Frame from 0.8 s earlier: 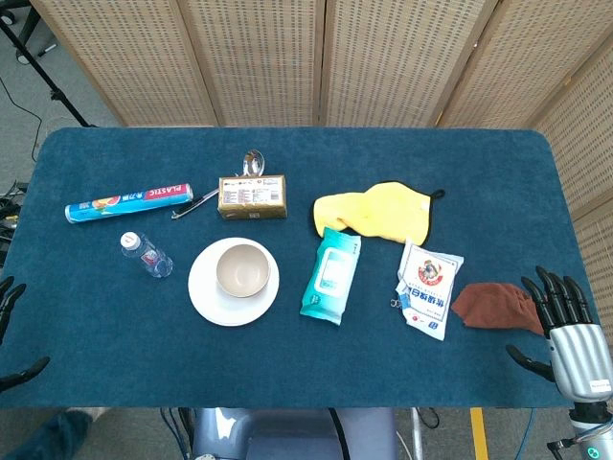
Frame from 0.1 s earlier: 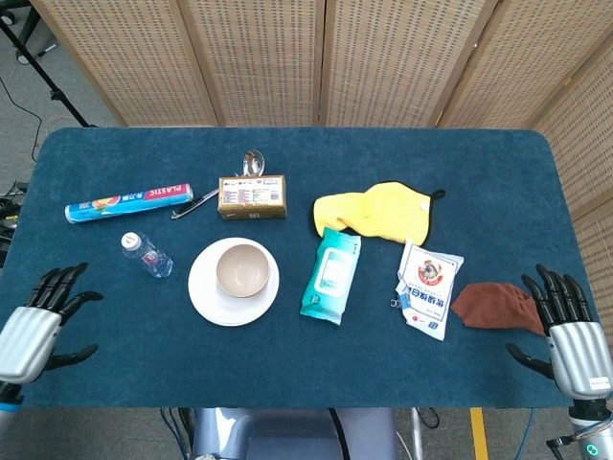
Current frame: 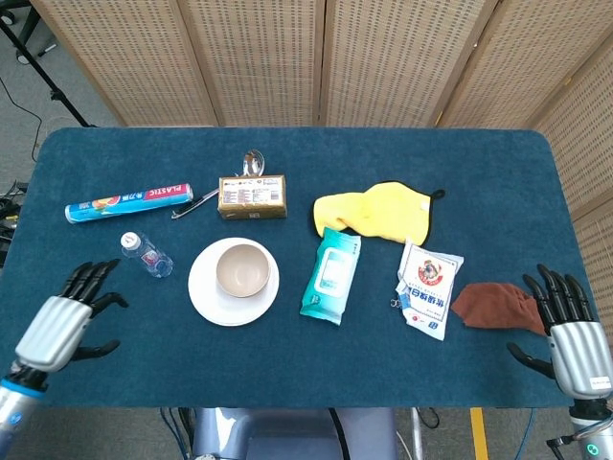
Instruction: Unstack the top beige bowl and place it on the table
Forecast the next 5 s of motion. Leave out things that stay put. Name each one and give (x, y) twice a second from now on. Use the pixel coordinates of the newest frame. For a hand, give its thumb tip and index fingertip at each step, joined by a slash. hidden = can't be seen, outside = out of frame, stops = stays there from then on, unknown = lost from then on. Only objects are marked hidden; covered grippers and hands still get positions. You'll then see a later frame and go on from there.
beige bowl: (242, 270) (242, 270) (242, 270) (242, 270) (243, 270) (243, 268) (242, 258) (227, 274) (218, 329) (239, 361) (250, 360)
left robot hand: (119, 342)/(127, 306) (182, 315)/(191, 291) (223, 297)/(230, 282) (227, 295)/(234, 283) (228, 292)/(233, 283) (226, 288)/(229, 283) (222, 281)/(225, 278) (205, 299)/(208, 295) (192, 348)/(196, 345) (211, 374)/(215, 373) (219, 376)/(243, 351)
right robot hand: (509, 345)/(524, 276) (515, 341)/(532, 271) (519, 339)/(539, 267) (521, 338)/(541, 266) (522, 337)/(542, 266) (522, 337)/(542, 265) (521, 338)/(541, 266) (517, 339)/(536, 268) (512, 341)/(529, 270) stops

